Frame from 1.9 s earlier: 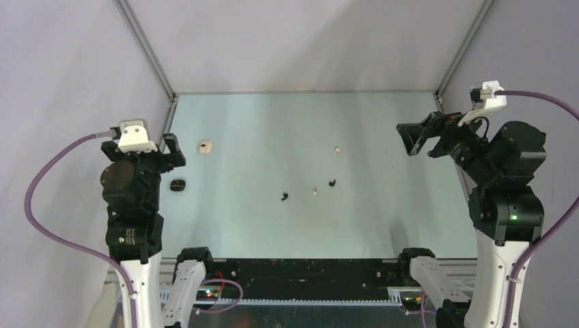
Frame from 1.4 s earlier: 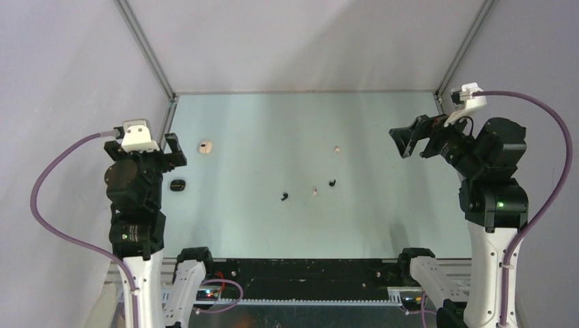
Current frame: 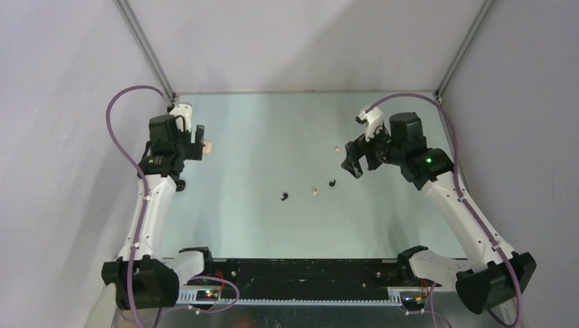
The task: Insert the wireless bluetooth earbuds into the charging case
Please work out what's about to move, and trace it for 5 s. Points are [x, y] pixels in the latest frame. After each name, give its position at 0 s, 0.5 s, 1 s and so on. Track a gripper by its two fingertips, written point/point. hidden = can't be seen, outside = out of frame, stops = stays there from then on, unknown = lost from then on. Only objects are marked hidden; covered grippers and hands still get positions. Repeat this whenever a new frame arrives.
beige charging case: [205, 147] hidden [205, 147] [205, 147] [209, 148] [230, 153] [251, 158] [266, 166] hidden hidden hidden
robot's left gripper: [165, 144]/[195, 146] [186, 150]/[211, 154] [193, 140]/[216, 142] [196, 146]/[216, 146] [201, 151]/[213, 150] [207, 155]/[217, 154] [249, 160]/[257, 162] [263, 168]/[278, 173] [265, 171]/[285, 177] [273, 172]/[291, 179] [256, 156]/[275, 168]
robot's right gripper: [342, 165]/[362, 148] [342, 163]/[362, 147] [344, 162]/[364, 146] [342, 164]/[361, 147] [341, 164]/[361, 147] [342, 163]/[362, 146] [342, 164]/[362, 148] [343, 164]/[362, 148] [342, 164]/[362, 148] [343, 164]/[362, 147] [324, 172]/[341, 151]

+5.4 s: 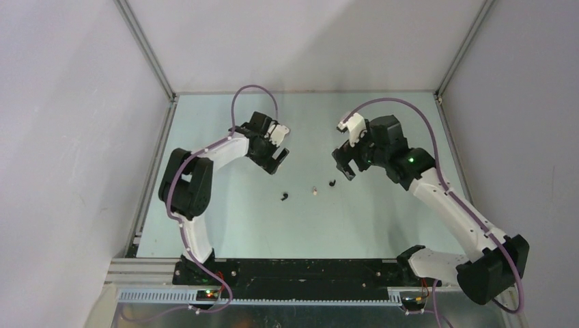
beige charging case: hidden hidden hidden [275, 164] [296, 132] [318, 100] [318, 100] [318, 100] [315, 101] [310, 104] [296, 114]
robot's left gripper: [258, 158]/[275, 171] [261, 158]/[276, 171] [264, 160]/[277, 171] [270, 164]/[275, 169] [270, 157]/[273, 159] [261, 140]/[278, 157] [255, 118]/[275, 132] [243, 118]/[264, 130] [250, 110]/[271, 121] [249, 113]/[271, 123] [230, 111]/[253, 117]
robot's right gripper: [337, 167]/[355, 146] [338, 168]/[356, 148] [338, 168]/[355, 148] [338, 168]/[356, 148] [336, 159]/[356, 141] [343, 135]/[367, 123] [327, 95]/[349, 90] [314, 86]/[331, 92] [309, 83]/[321, 94] [303, 84]/[313, 95] [288, 94]/[296, 104]

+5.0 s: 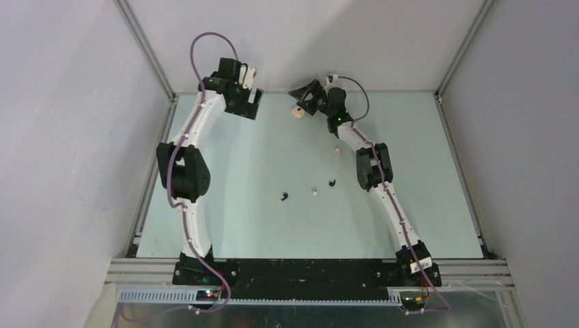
beige charging case: [298, 111] [280, 136] [273, 153] [271, 163] [271, 164] [273, 166] [275, 168] hidden [274, 169] hidden hidden
robot's left gripper: [232, 111]/[255, 117] [231, 118]/[253, 123] [230, 128]/[253, 133] [251, 129]/[272, 139] [249, 142]/[268, 154] [248, 152]/[266, 165] [251, 154]/[269, 168] [256, 161]/[273, 176] [258, 154]/[271, 173] [268, 148]/[269, 171] [274, 158]/[272, 177]
robot's right gripper: [289, 94]/[297, 103] [267, 120]/[276, 129] [265, 129]/[275, 134] [330, 124]/[343, 123] [348, 139]/[362, 126] [348, 146]/[361, 130] stops

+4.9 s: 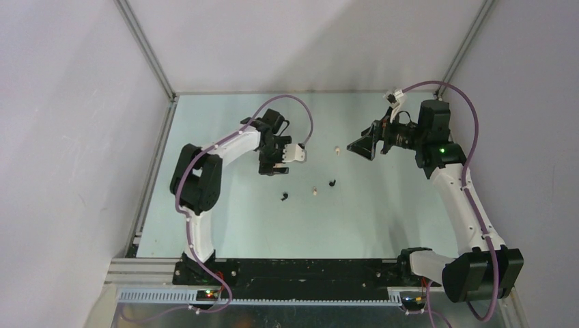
robot's left gripper: [275, 155]/[272, 175] [274, 161]/[272, 176] [274, 159]/[272, 176] [274, 162]/[273, 174] [277, 161]/[278, 173] [283, 151]/[287, 163] [294, 161]/[297, 173] stops
robot's right gripper: [348, 146]/[361, 133] [346, 147]/[359, 134] [345, 148]/[357, 134] [342, 149]/[354, 136] [335, 142]/[347, 139] [307, 156]/[317, 158] [295, 158]/[302, 159] [294, 165]/[300, 165] stops

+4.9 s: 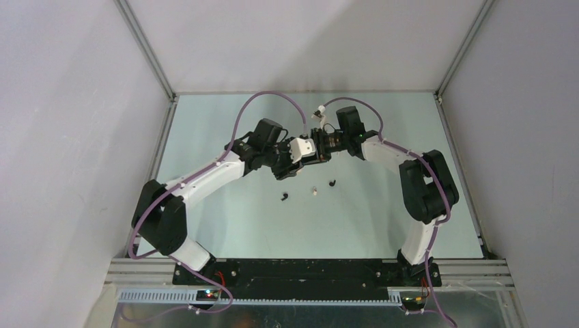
beige charging case: [298, 170] [299, 169] [304, 168] [308, 170] [308, 173] [308, 175] stops
robot's left gripper: [293, 162]/[296, 174] [291, 156]/[299, 179] [287, 148]/[293, 171] [300, 164]/[297, 181] [303, 173]/[298, 187] [305, 176]/[303, 183] [306, 177]/[305, 181] [307, 181]/[306, 185] stops
robot's right gripper: [296, 163]/[299, 164] [297, 164]/[299, 164] [308, 163]/[310, 162] [311, 171]/[312, 169] [309, 171]/[310, 169] [307, 173]/[308, 170] [307, 174]/[309, 168] [307, 176]/[310, 167] [315, 171]/[319, 160] [310, 181]/[314, 168] [317, 173]/[323, 159]

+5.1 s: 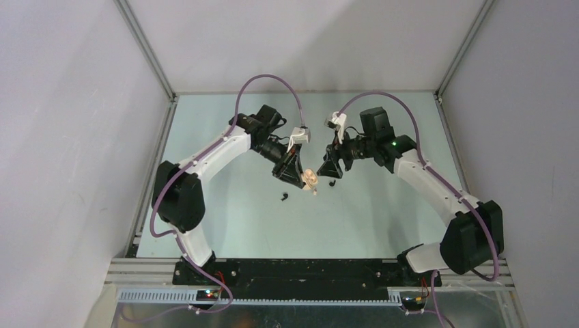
beige charging case: [309, 179] [309, 176] [302, 170] [296, 164] [294, 168] [295, 169] [296, 169] [298, 167] [300, 160] [306, 155] [306, 159]
robot's left gripper: [305, 183]/[304, 186] [304, 179]/[303, 183] [299, 174]/[300, 179] [293, 167]/[294, 172] [292, 172]/[293, 177] [293, 172]/[293, 177] [293, 173]/[294, 178] [295, 171]/[296, 176] [298, 165]/[300, 169] [304, 159]/[306, 162] [305, 163]/[306, 166]
robot's right gripper: [317, 173]/[323, 159] [329, 148]/[340, 138] [331, 132]/[340, 125] [336, 146]/[339, 138] [337, 153]/[339, 145] [336, 151]/[338, 145] [335, 150]/[336, 147] [336, 153]/[337, 151] [340, 130]/[343, 127] [321, 139]/[323, 136] [313, 146]/[316, 143]

